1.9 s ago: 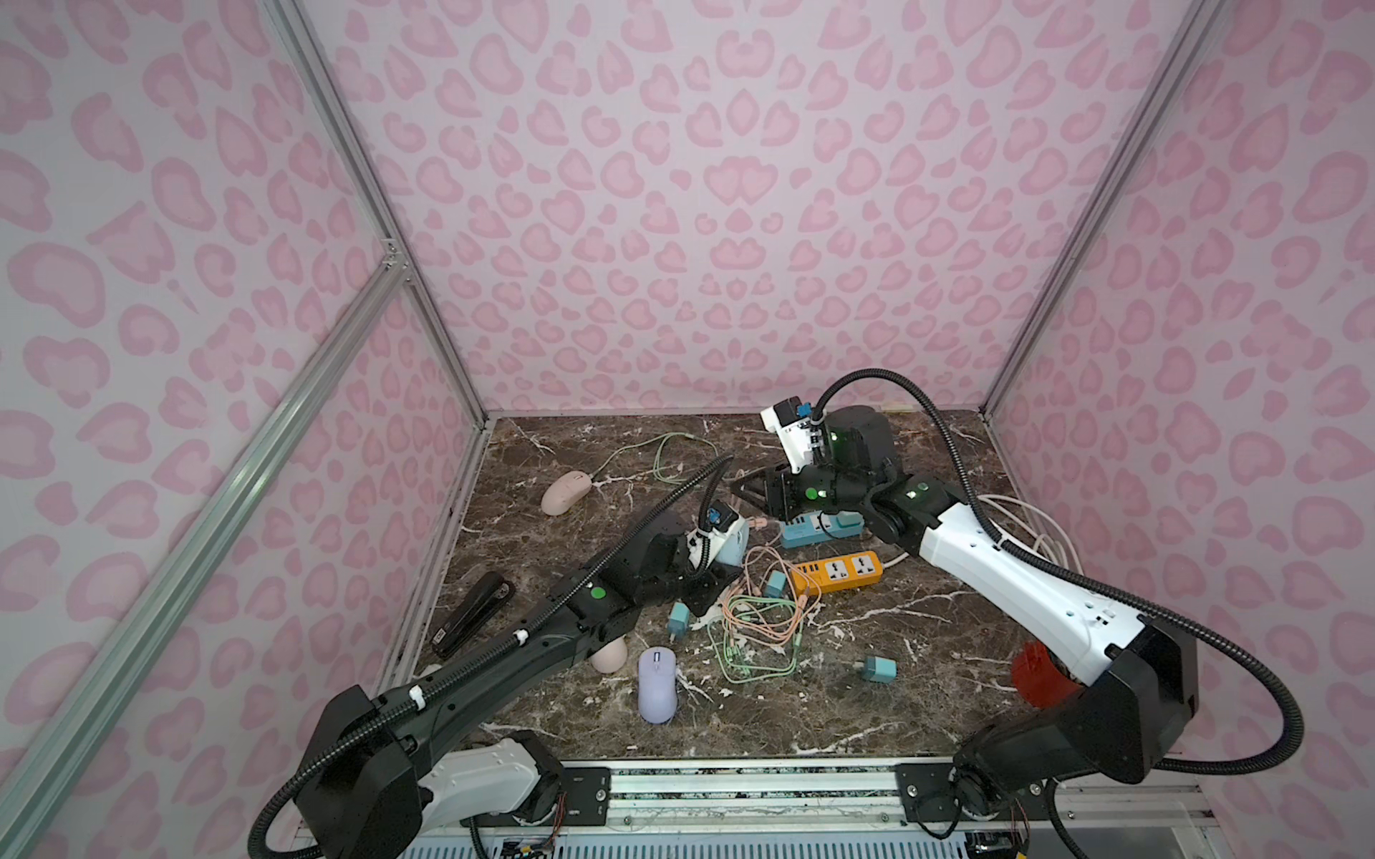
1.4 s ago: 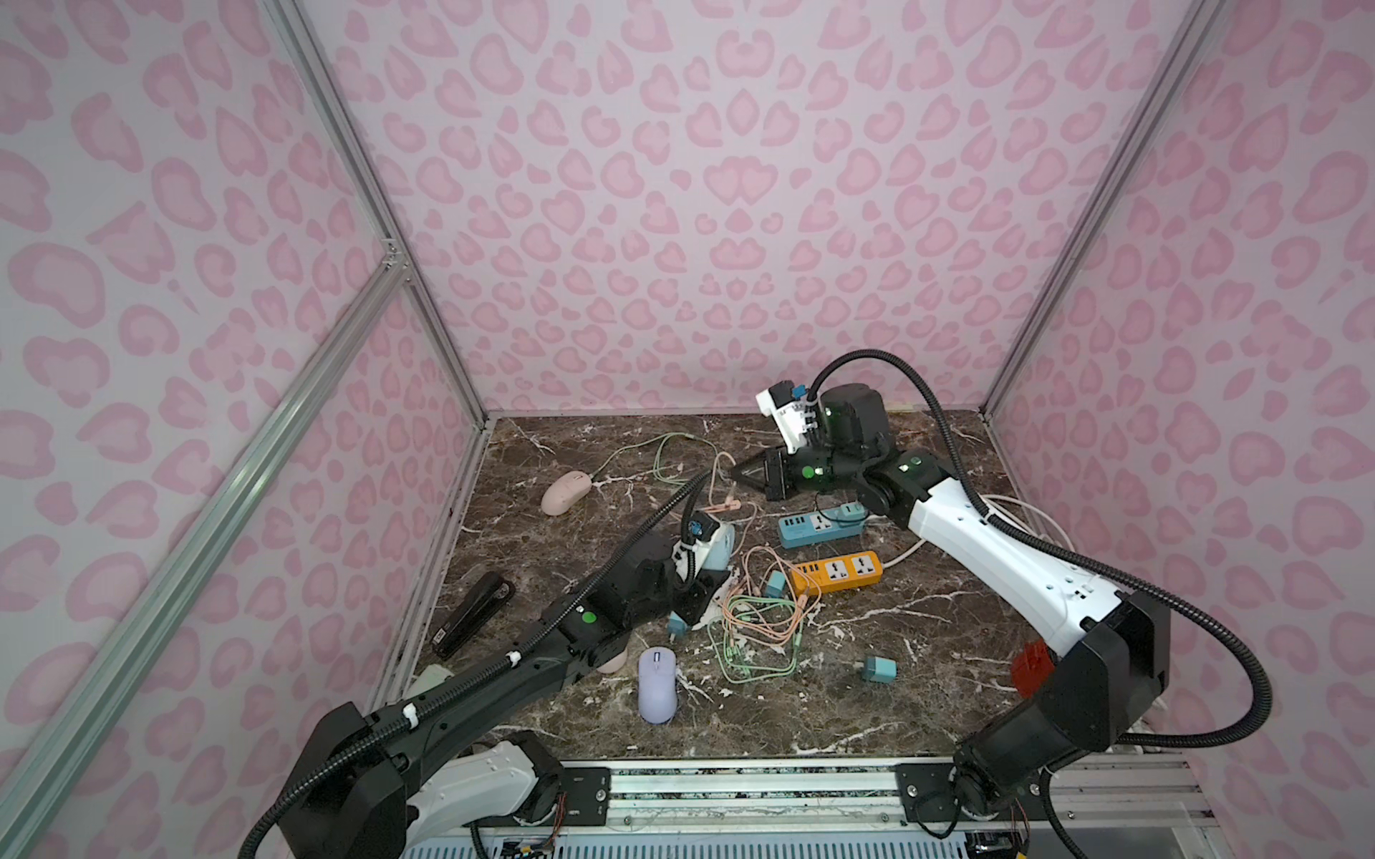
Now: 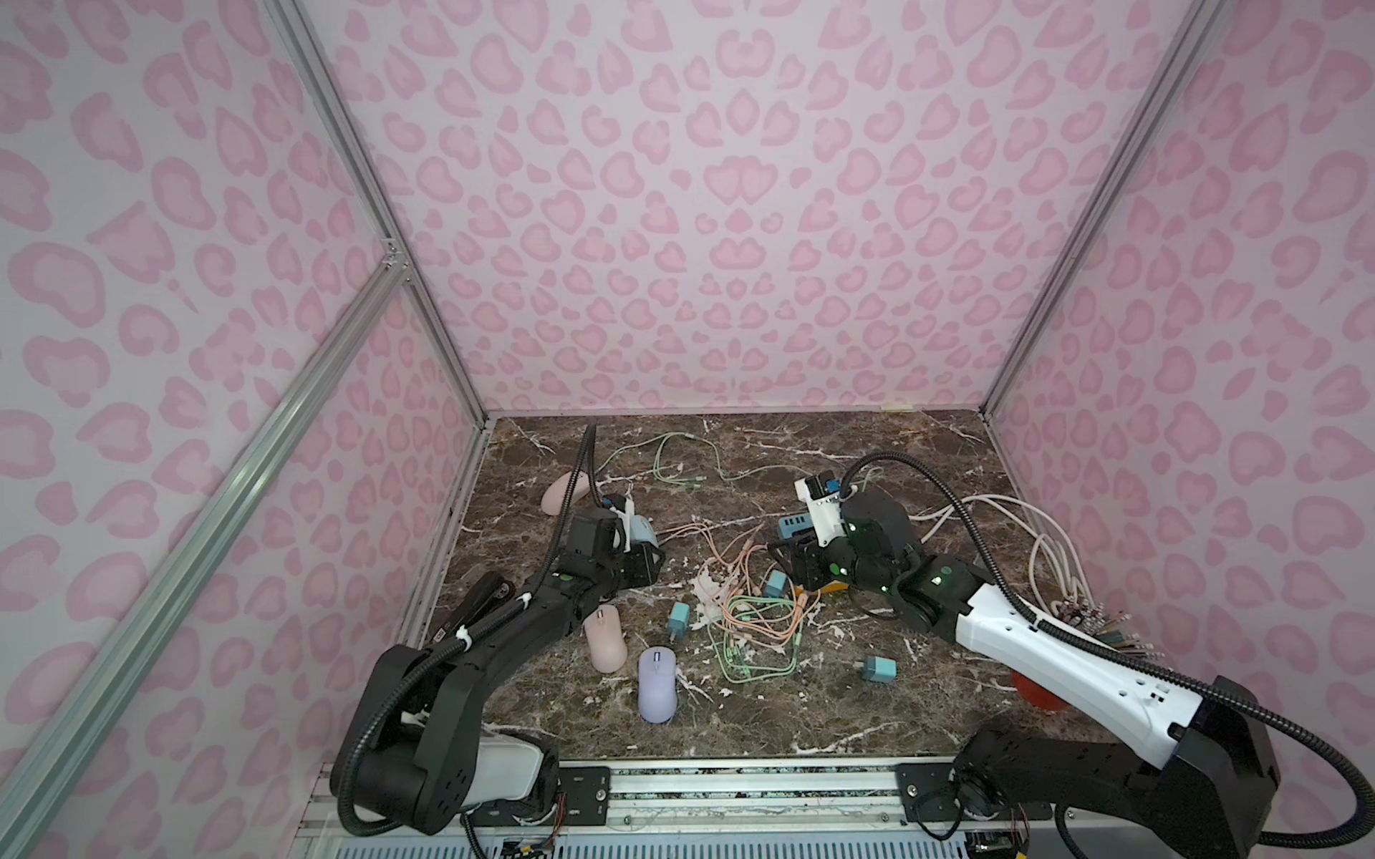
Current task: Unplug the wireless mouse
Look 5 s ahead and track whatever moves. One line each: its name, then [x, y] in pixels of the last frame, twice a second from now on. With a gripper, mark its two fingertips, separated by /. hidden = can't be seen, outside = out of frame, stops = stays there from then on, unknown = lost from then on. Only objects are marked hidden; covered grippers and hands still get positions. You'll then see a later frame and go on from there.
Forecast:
light blue mouse: [638, 539] [638, 559] [639, 564] [629, 569] [629, 569] hidden hidden hidden hidden [629, 569] [629, 569]
robot's left gripper: [645, 558]/[664, 556] [646, 576]/[662, 571] [623, 578]/[658, 566] [617, 556]/[644, 548] [749, 509]/[770, 512] [782, 520]/[803, 528] [783, 523]/[804, 533] [783, 520]/[806, 532] [776, 513]/[803, 527] [770, 483]/[788, 490] [775, 466]/[801, 486]
robot's right gripper: [768, 548]/[791, 538] [771, 540]/[793, 532] [820, 506]/[853, 504] [865, 510]/[899, 515] [847, 500]/[879, 505] [843, 503]/[875, 507] [840, 507]/[872, 511] [841, 501]/[874, 504] [851, 505]/[884, 509] [883, 455]/[914, 460] [818, 493]/[824, 478]

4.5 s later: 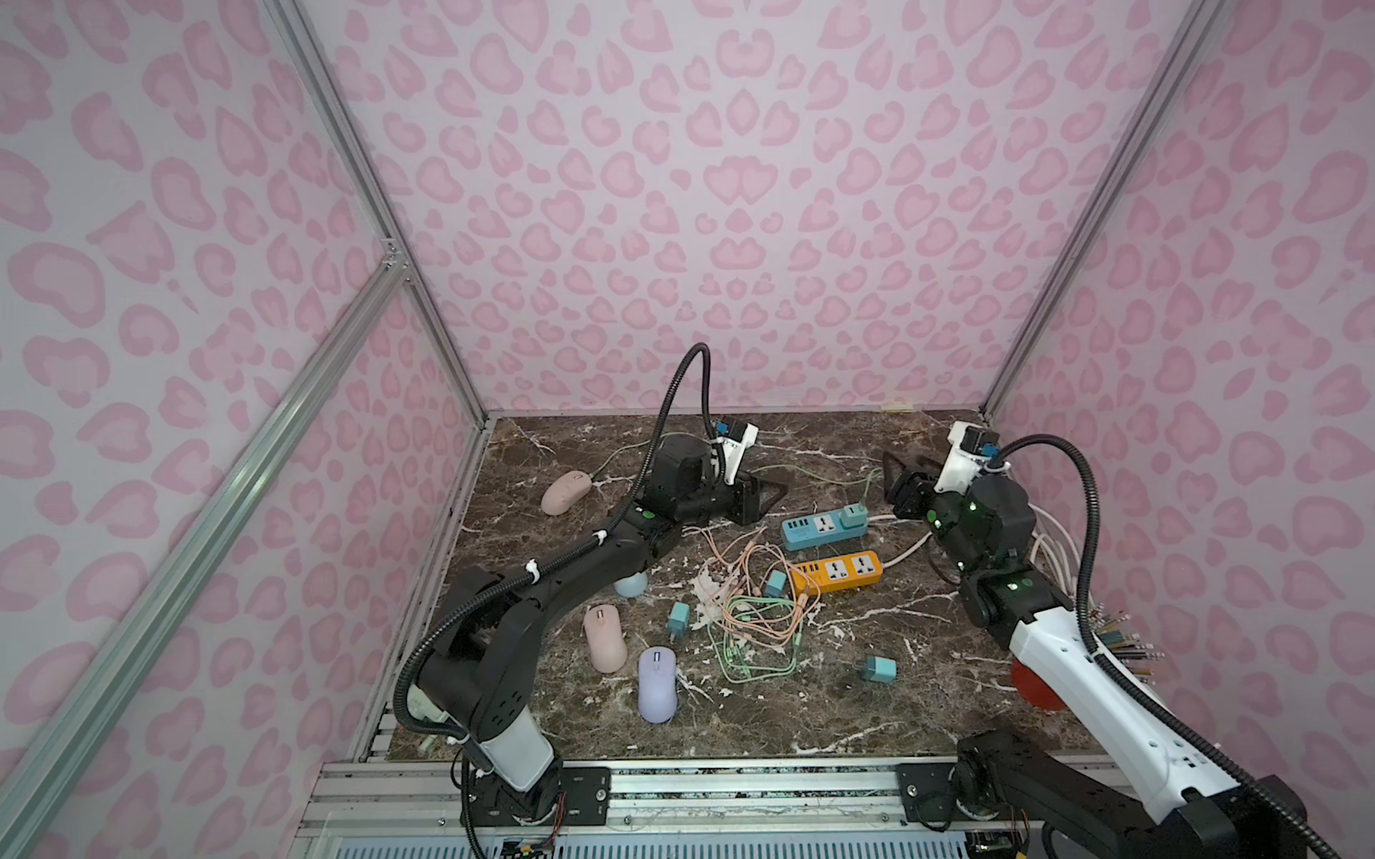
teal USB charger: [855, 513] [855, 513] hidden hidden hidden hidden hidden hidden [851, 503] [828, 510] [792, 522]
robot's left gripper: [770, 483]/[788, 490] [775, 466]/[801, 486] [754, 509]/[797, 520] [763, 529]/[803, 544] [762, 524]/[801, 538] [767, 519]/[803, 532] [759, 523]/[793, 537] [775, 495]/[811, 508] [771, 508]/[805, 522] [765, 494]/[805, 524] [788, 495]/[811, 524]
robot's right gripper: [883, 455]/[914, 460] [818, 493]/[824, 478] [826, 512]/[868, 513] [835, 507]/[868, 508] [837, 510]/[865, 511] [839, 511]/[862, 511] [845, 508]/[860, 508] [847, 504]/[864, 504] [848, 501]/[865, 501] [830, 509]/[846, 509] [805, 524]/[815, 524]

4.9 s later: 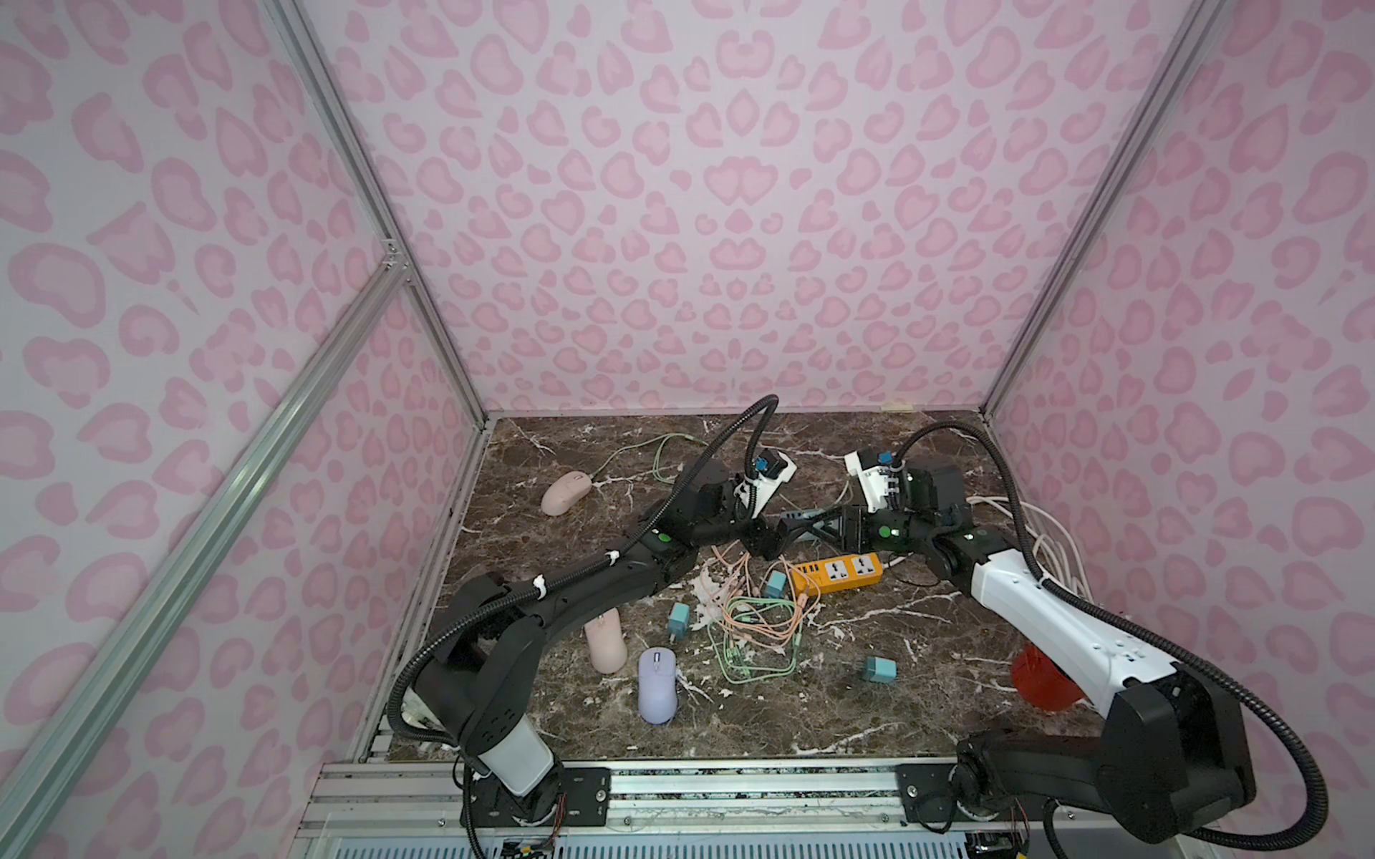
teal USB charger: [793, 522] [791, 522] [787, 521] [784, 521] [761, 520] [733, 518] hidden hidden [739, 533] stops
robot's left gripper: [783, 490]/[811, 524] [790, 503]/[814, 539] [795, 522]/[801, 532] [792, 525]/[801, 538] [791, 527]/[800, 539] [712, 514]/[726, 518] [719, 527]/[732, 530] [702, 519]/[748, 524] [628, 491]/[681, 477] [577, 510]/[637, 504] [557, 519]/[621, 516]
robot's right gripper: [804, 524]/[814, 523] [808, 519]/[817, 519] [794, 527]/[801, 528] [802, 511]/[815, 511] [823, 482]/[824, 482] [803, 441]/[804, 441] [794, 447]/[796, 446] [774, 467]/[803, 461] [658, 463]/[681, 460] [655, 457]/[672, 463] [640, 463]/[653, 471]

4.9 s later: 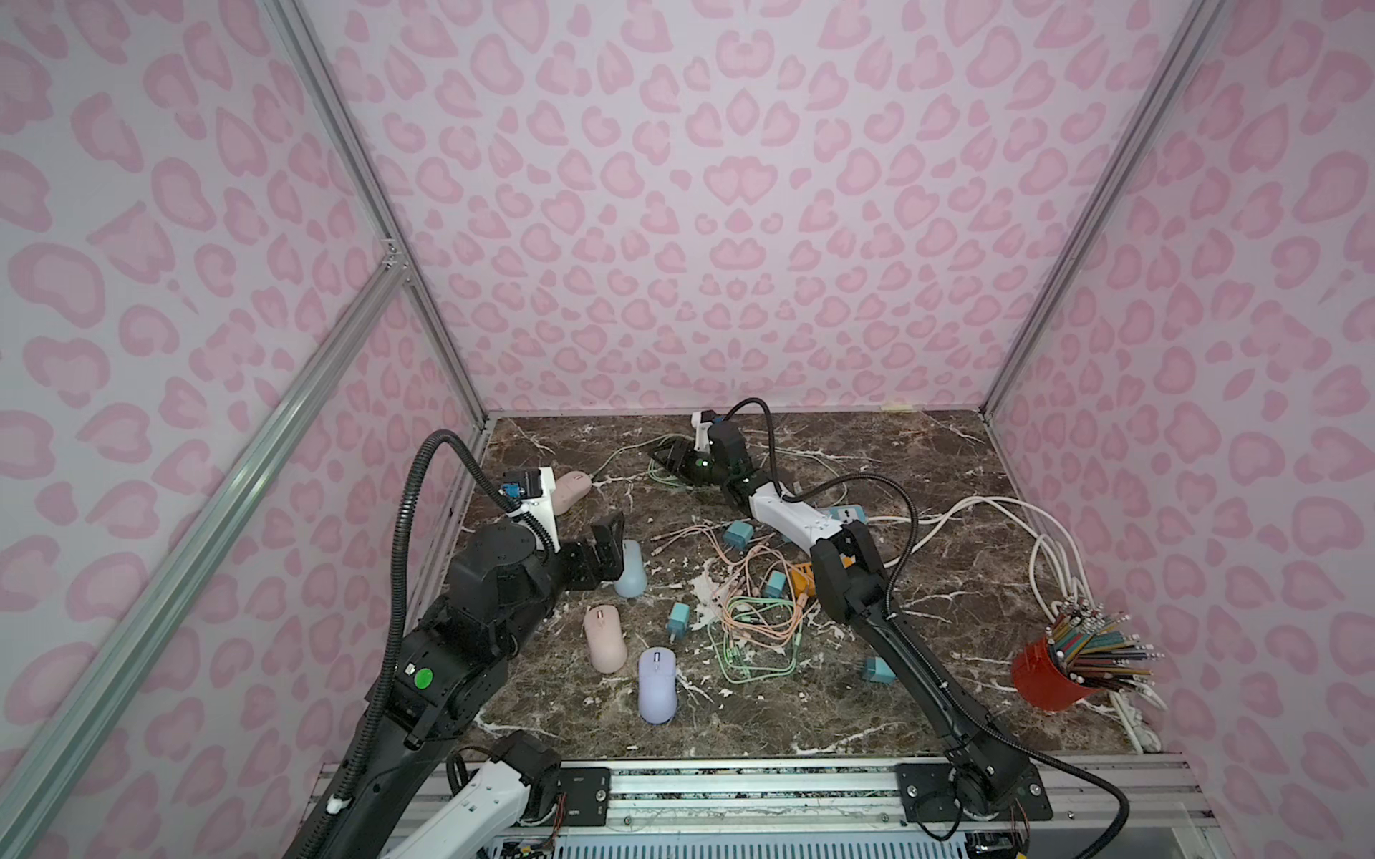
pink mouse: [565, 492] [565, 492] [566, 493] [571, 496] [571, 496] [571, 496] [571, 496] [582, 493] [644, 486] [753, 491] [839, 537]
light green cable: [666, 457] [655, 470] [658, 484] [679, 494] [679, 492] [676, 487] [663, 475] [666, 471] [723, 456] [800, 447] [850, 448]
teal USB charger: [739, 533] [739, 533] hidden [769, 537] stops
robot's left gripper: [558, 518]/[621, 515] [552, 520]/[617, 517] [547, 522]/[612, 517] [549, 523]/[613, 518] [551, 524]/[615, 519] [550, 524]/[614, 519] [543, 522]/[608, 518] [541, 523]/[607, 518] [567, 529]/[629, 534] [642, 467]/[694, 486] [698, 477]/[732, 513]
robot's right gripper: [647, 453]/[659, 462] [655, 503]/[660, 502] [715, 535]/[715, 535] [701, 494]/[717, 497] [692, 482]/[704, 497] [697, 453]/[703, 472] [676, 436]/[681, 453] [686, 441]/[686, 442] [719, 400]/[719, 400] [805, 406]/[805, 406] [864, 405]/[865, 405]

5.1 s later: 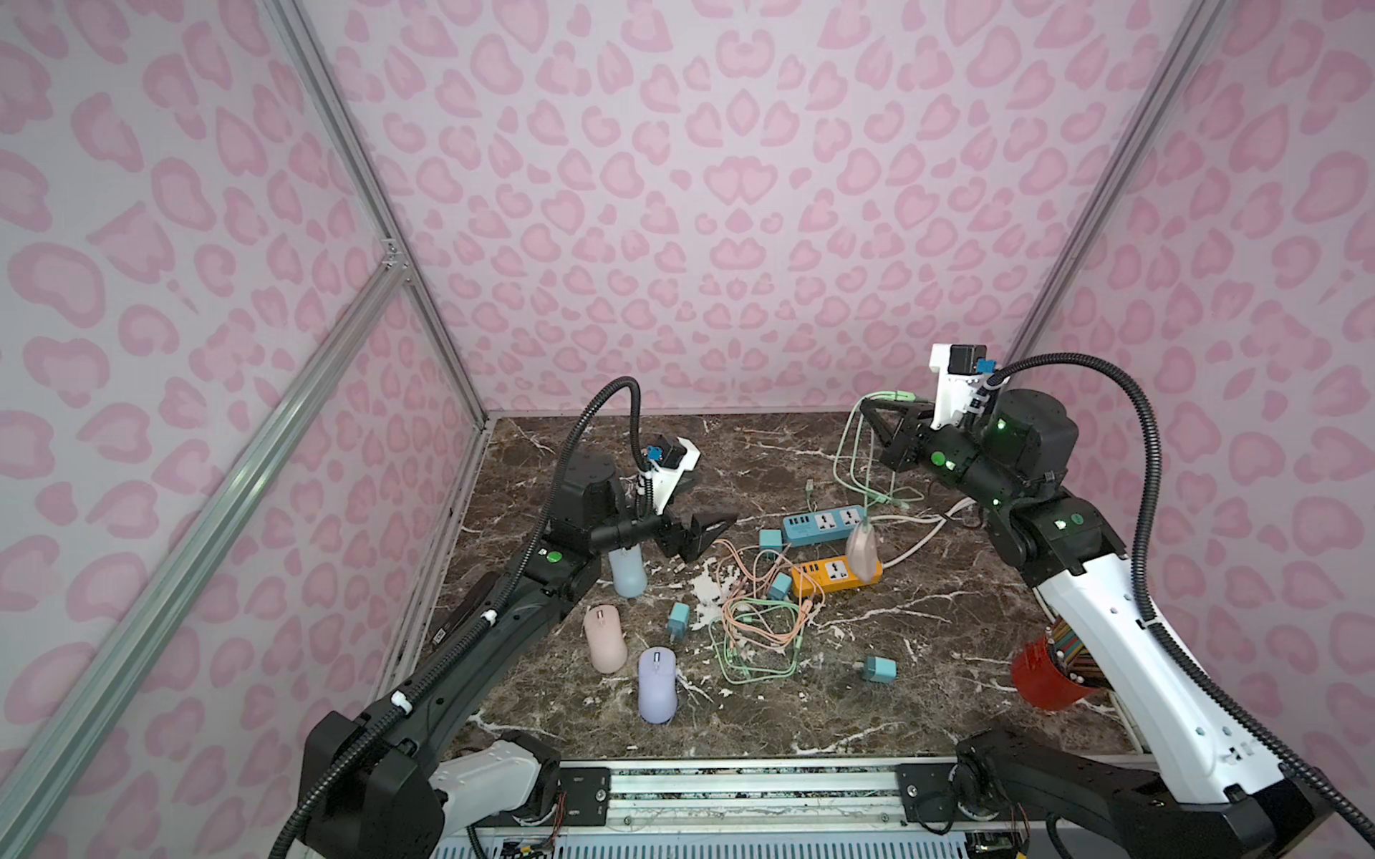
pink mouse: [862, 550] [833, 501] [813, 505] [790, 526] [763, 523] [771, 521] [727, 497] [722, 492] [748, 501] [756, 504] [758, 507]
light green cable: [864, 449] [843, 420] [823, 416] [805, 421] [789, 415] [792, 409] [794, 435] [784, 462] [775, 483] stops
robot's left gripper: [703, 478]/[735, 517] [718, 488]/[747, 533] [741, 506]/[769, 553] [759, 512]/[778, 565] [762, 517]/[776, 560] [767, 526]/[773, 548] [716, 493]/[732, 507] [720, 503]/[734, 517] [744, 512]/[755, 526] stops
robot's right gripper: [863, 403]/[863, 403] [843, 363]/[843, 363] [840, 356]/[840, 356] [801, 365]/[800, 364] [791, 359]/[791, 358] [795, 350]/[795, 349] [805, 385]/[806, 385] [781, 476]/[799, 472] [765, 475]/[777, 470] [753, 469]/[764, 464] [759, 459]/[761, 458]

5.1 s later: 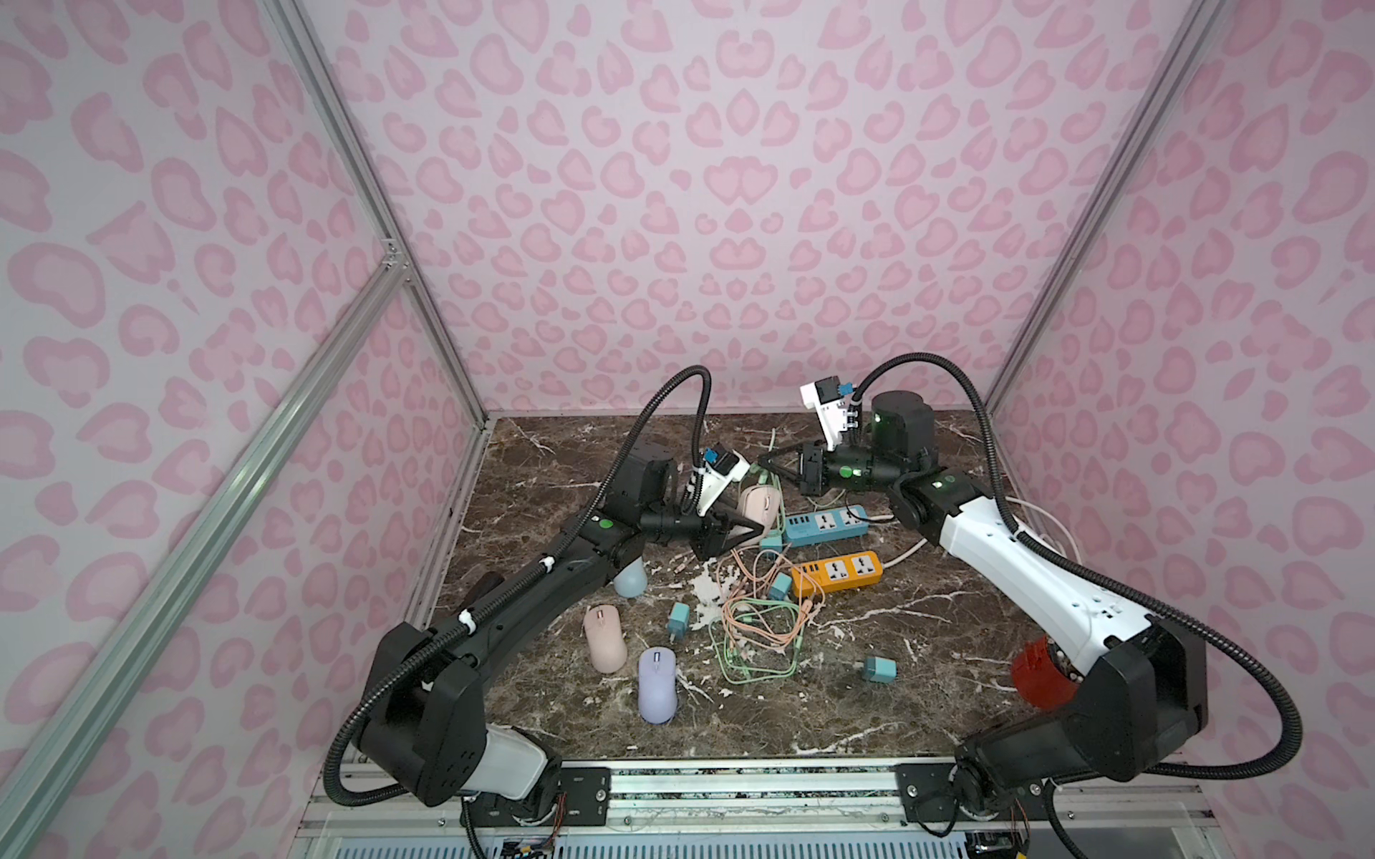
pink mouse: [758, 507] [754, 509] [750, 511] [748, 504] [747, 498] [746, 493] [752, 494] [743, 490] [703, 471] [679, 460] [679, 462]
light green cable: [778, 485] [777, 486] [776, 487] [776, 483] [777, 479] [781, 477] [800, 453] [802, 429] [755, 460] [724, 486] [722, 496]
robot's left gripper: [752, 515]/[762, 530] [746, 507]/[766, 534] [743, 503]/[771, 541] [742, 499]/[771, 536] [748, 502]/[768, 531] [757, 512]/[767, 529] [760, 506]/[770, 522] [741, 518]/[754, 533] [686, 484]/[703, 498] [683, 480]/[701, 492] [668, 479]/[686, 484]
robot's right gripper: [760, 459]/[761, 459] [756, 459]/[757, 459] [754, 460]/[754, 459] [757, 449]/[758, 449] [755, 448]/[756, 447] [753, 439]/[754, 439] [773, 429]/[774, 429] [766, 331]/[767, 331] [685, 419]/[686, 419] [699, 478]/[719, 481] [782, 529]/[803, 531]

